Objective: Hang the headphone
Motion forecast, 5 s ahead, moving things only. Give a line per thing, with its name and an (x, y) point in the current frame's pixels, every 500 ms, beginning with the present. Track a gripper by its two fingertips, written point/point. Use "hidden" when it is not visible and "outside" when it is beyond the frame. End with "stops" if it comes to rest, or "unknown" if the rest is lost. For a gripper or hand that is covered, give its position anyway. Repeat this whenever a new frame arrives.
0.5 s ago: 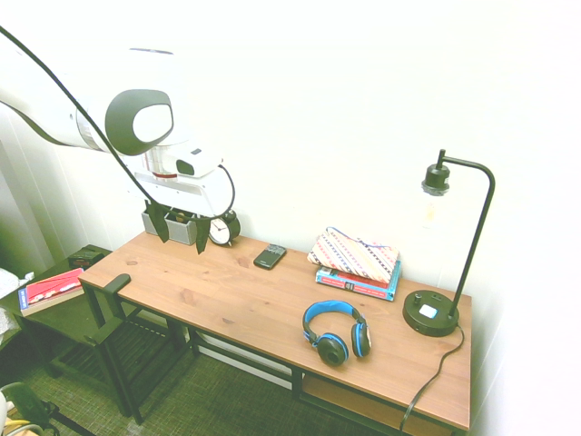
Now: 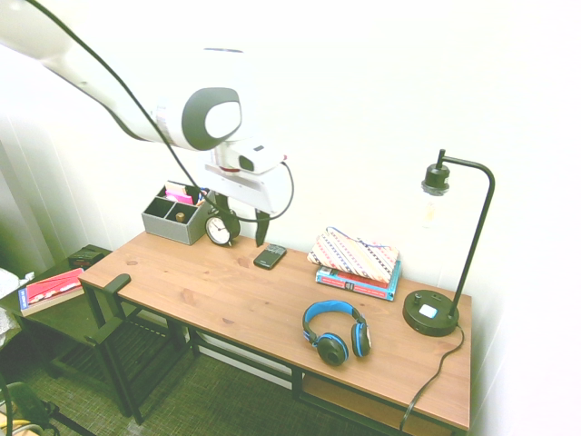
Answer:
blue and black headphones: (337, 333) (337, 333) (337, 333) (337, 333) (346, 327) (348, 311) (324, 274) (209, 238) (122, 262) (99, 305) (101, 323)
gripper: (252, 243)/(223, 230) (317, 285)/(291, 268) (332, 310)/(307, 293) (335, 308)/(314, 293) (330, 309)/(319, 301) (326, 297)/(325, 296) (293, 244)/(292, 243) (169, 222)/(168, 221) (83, 253)/(82, 253) (68, 293)/(67, 292) (66, 312)/(65, 312)

